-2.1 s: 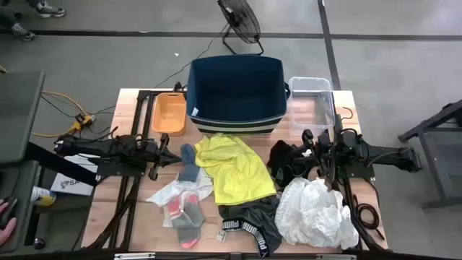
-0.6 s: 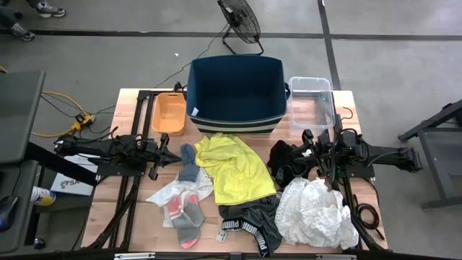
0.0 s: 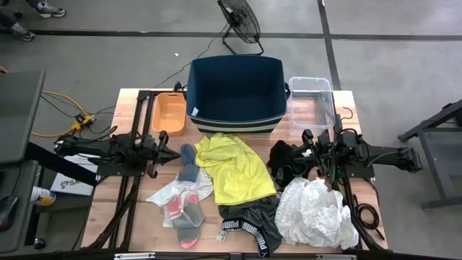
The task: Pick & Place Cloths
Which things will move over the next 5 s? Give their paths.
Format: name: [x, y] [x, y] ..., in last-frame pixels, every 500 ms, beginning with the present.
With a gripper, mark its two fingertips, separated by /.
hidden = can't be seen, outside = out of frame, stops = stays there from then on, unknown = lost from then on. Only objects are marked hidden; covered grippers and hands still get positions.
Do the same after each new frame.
robot's left gripper: [181, 157]/[181, 157] [174, 143]/[174, 143] [192, 146]/[192, 146] [217, 153]/[217, 154] [228, 153]/[227, 162] [228, 153]/[227, 161] [229, 146]/[227, 161] [229, 153]/[229, 168] [228, 159]/[230, 173] [227, 156]/[231, 170] [227, 162]/[228, 167]

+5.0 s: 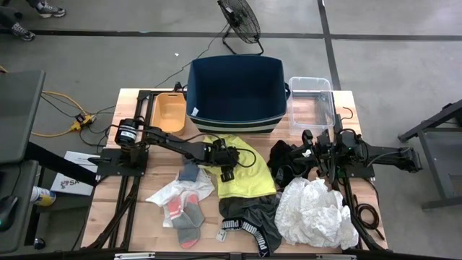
yellow cloth: [238, 167] [238, 170] [237, 170] [238, 154] [239, 135] [239, 111] [240, 84] [238, 83] [238, 92] [238, 101] [235, 104]
robot's left gripper: [227, 162]/[228, 167] [228, 167]/[228, 169] [230, 158]/[230, 160] [228, 143]/[228, 145] [224, 124]/[224, 127] [223, 101]/[223, 104] [222, 64]/[223, 66] [229, 69]/[230, 71] [233, 80]/[234, 81] [236, 90]/[237, 90] [231, 94]/[234, 96]

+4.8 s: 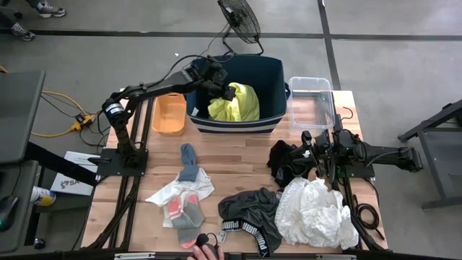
robot's left gripper: [232, 95]/[234, 95] [231, 94]/[236, 97] [233, 85]/[238, 92] [224, 91]/[226, 103] [208, 122]/[206, 134] [199, 139]/[196, 151] [188, 151]/[185, 163] [183, 150]/[181, 161] [184, 161]/[181, 171] [183, 172]/[179, 183] [186, 170]/[183, 181]

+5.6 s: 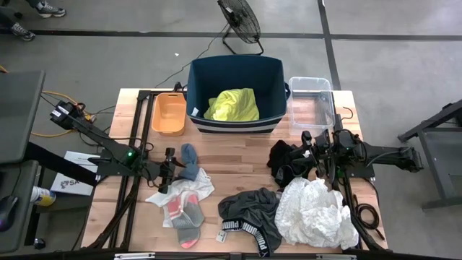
blue sock: [188, 163] [189, 162] [190, 162] [188, 162] [186, 162] [175, 143] [163, 121] [155, 109] [160, 107] [167, 106] [168, 109]
robot's left gripper: [187, 168]/[185, 177] [186, 172]/[186, 173] [188, 172]/[188, 172] [191, 166]/[191, 166] [186, 154]/[186, 154] [173, 134]/[173, 134] [158, 113]/[158, 113] [150, 98]/[150, 98] [160, 99]/[160, 99] [165, 98]/[165, 98] [165, 99]/[165, 99]

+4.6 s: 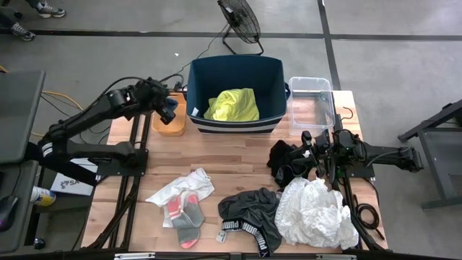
blue sock: [168, 106] [168, 110] [170, 117] stops
robot's left gripper: [166, 99]/[166, 99] [165, 101]/[165, 101] [168, 108]/[168, 108] [172, 108]/[172, 108] [175, 109]/[175, 109] [173, 109]/[176, 110] [170, 103]/[177, 107] [172, 104]/[178, 108] [181, 113]/[183, 121] [186, 139]/[184, 149] [184, 159]/[180, 168]

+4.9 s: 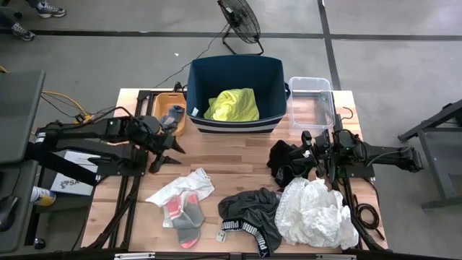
robot's left gripper: [185, 154]/[181, 164] [181, 170]/[176, 180] [175, 193]/[167, 201] [179, 211]/[170, 218] [185, 214]/[177, 222] [190, 215]/[180, 227] [193, 215]/[182, 228] [196, 213]/[187, 227] [195, 213]/[188, 225] [191, 219]/[190, 220] [188, 223]/[187, 224]

